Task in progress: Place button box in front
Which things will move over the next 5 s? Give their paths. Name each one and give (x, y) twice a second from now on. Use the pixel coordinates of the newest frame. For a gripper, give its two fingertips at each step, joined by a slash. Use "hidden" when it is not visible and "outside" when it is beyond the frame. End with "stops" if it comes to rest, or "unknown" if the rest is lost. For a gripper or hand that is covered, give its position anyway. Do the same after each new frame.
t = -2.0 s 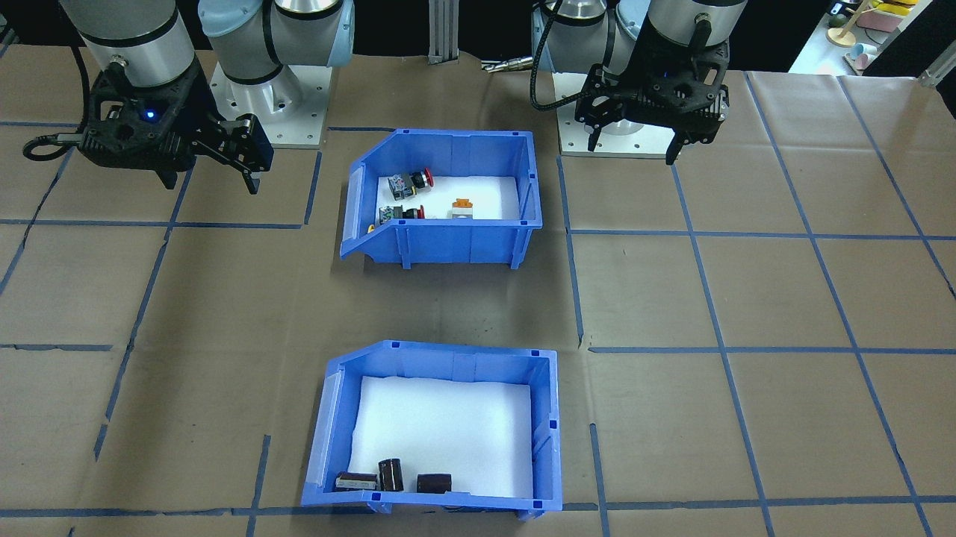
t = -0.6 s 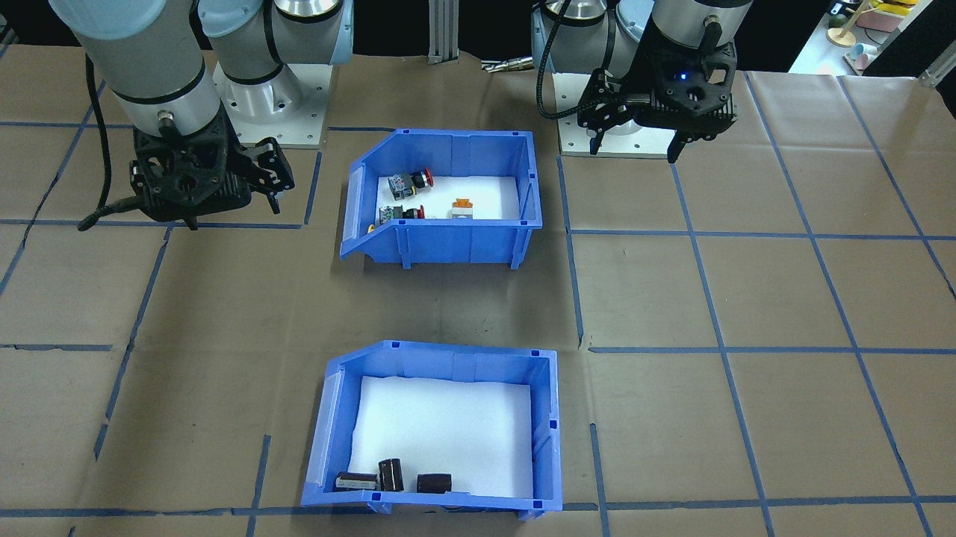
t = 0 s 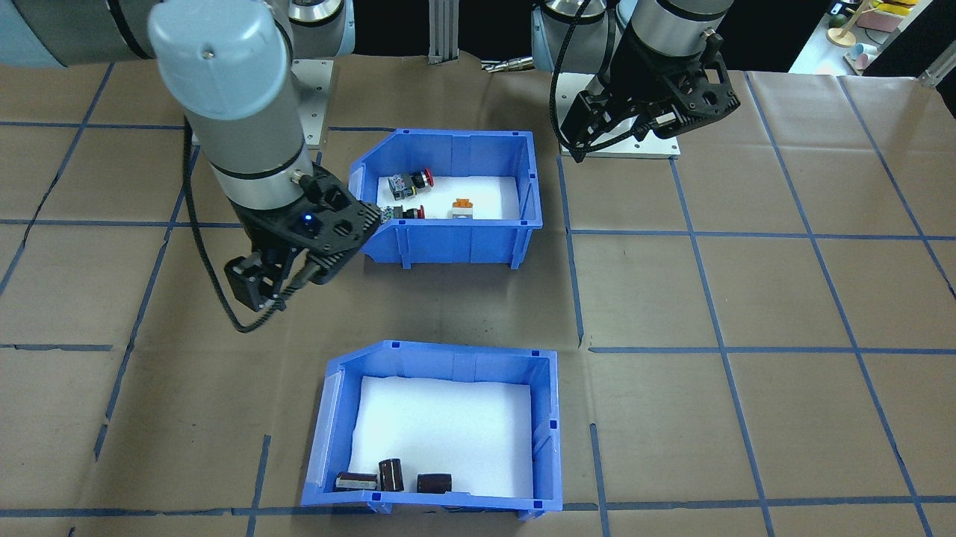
blue bin with push buttons: (444, 198) (444, 198) (444, 198) (444, 198) (444, 198) (444, 198) (444, 198) (444, 198) (443, 197) (443, 204) (452, 265)
blue bin with black cylinders: (436, 428) (436, 428) (436, 428) (436, 428) (438, 427) (439, 427) (338, 420) (230, 406) (179, 356) (136, 313) (135, 311)
left gripper: (254, 309)/(299, 289) (332, 342)/(362, 323) (410, 375)/(425, 357) (476, 402)/(479, 386) (473, 394)/(475, 383) (469, 386)/(471, 379) (355, 375)/(357, 368) (232, 358)/(235, 351) (169, 306)/(172, 299) (116, 261)/(119, 255) (119, 259)/(123, 253)
right gripper: (577, 160)/(651, 145) (551, 160)/(604, 146) (526, 161)/(556, 148) (503, 160)/(513, 149) (489, 156)/(497, 145) (475, 151)/(480, 142) (469, 157)/(473, 148) (464, 162)/(467, 155) (463, 158)/(467, 152) (463, 163)/(468, 157) (476, 218)/(481, 211)

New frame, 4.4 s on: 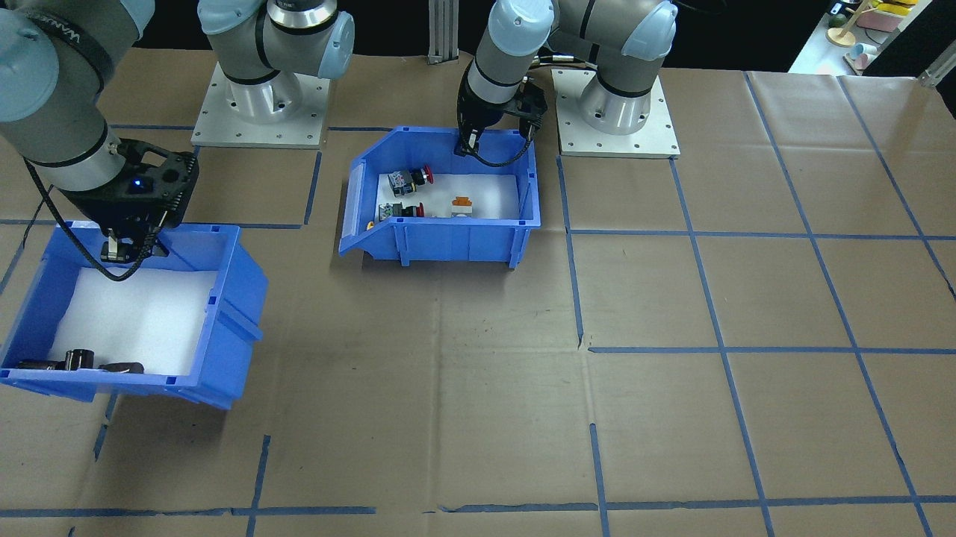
blue bin with push buttons: (442, 195) (451, 257) (460, 318) (467, 373) (460, 393) (453, 414) (448, 428) stops
blue bin with black cylinders: (136, 313) (135, 311) (135, 309) (137, 305) (151, 292) (166, 278) (196, 266) (266, 257) (336, 249) (367, 248) (382, 250)
left gripper: (115, 261)/(118, 255) (119, 259)/(122, 253) (122, 257)/(126, 251) (128, 253)/(133, 247) (148, 240)/(152, 234) (168, 226)/(171, 220) (204, 214)/(207, 208) (282, 206)/(285, 200) (360, 198)/(362, 192) (388, 199)/(390, 191) (396, 203)/(398, 192)
right gripper: (462, 155)/(466, 149) (474, 210)/(479, 204) (487, 265)/(492, 258) (497, 315)/(502, 306) (491, 341)/(490, 319) (485, 367)/(479, 331) (488, 370)/(488, 328) (512, 317)/(550, 287) (537, 264)/(611, 246) (562, 218)/(645, 207) (589, 174)/(667, 170)

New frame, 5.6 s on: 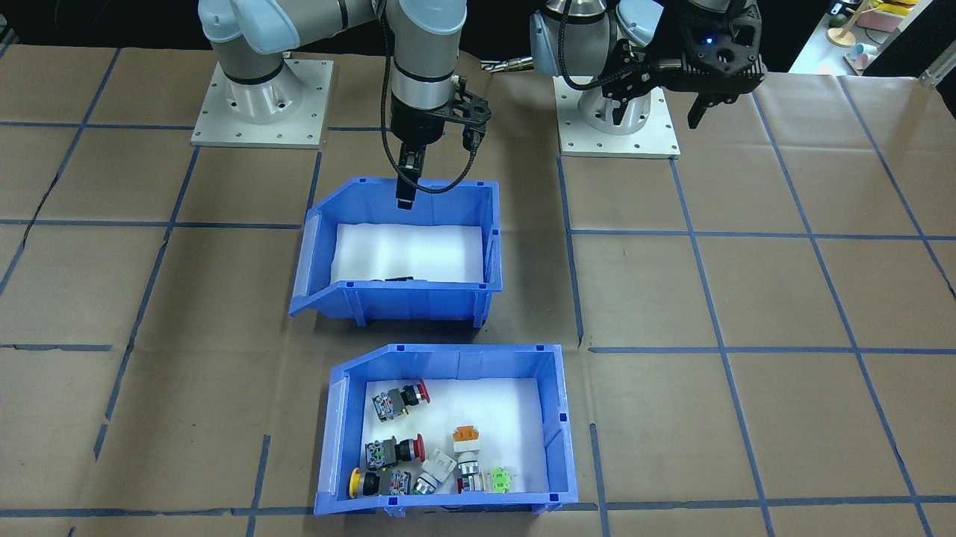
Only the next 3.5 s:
left gripper: (405, 209)/(408, 194) (333, 201)/(364, 186) (261, 193)/(320, 178) (196, 187)/(280, 174) (181, 193)/(264, 193) (167, 198)/(249, 209) stops

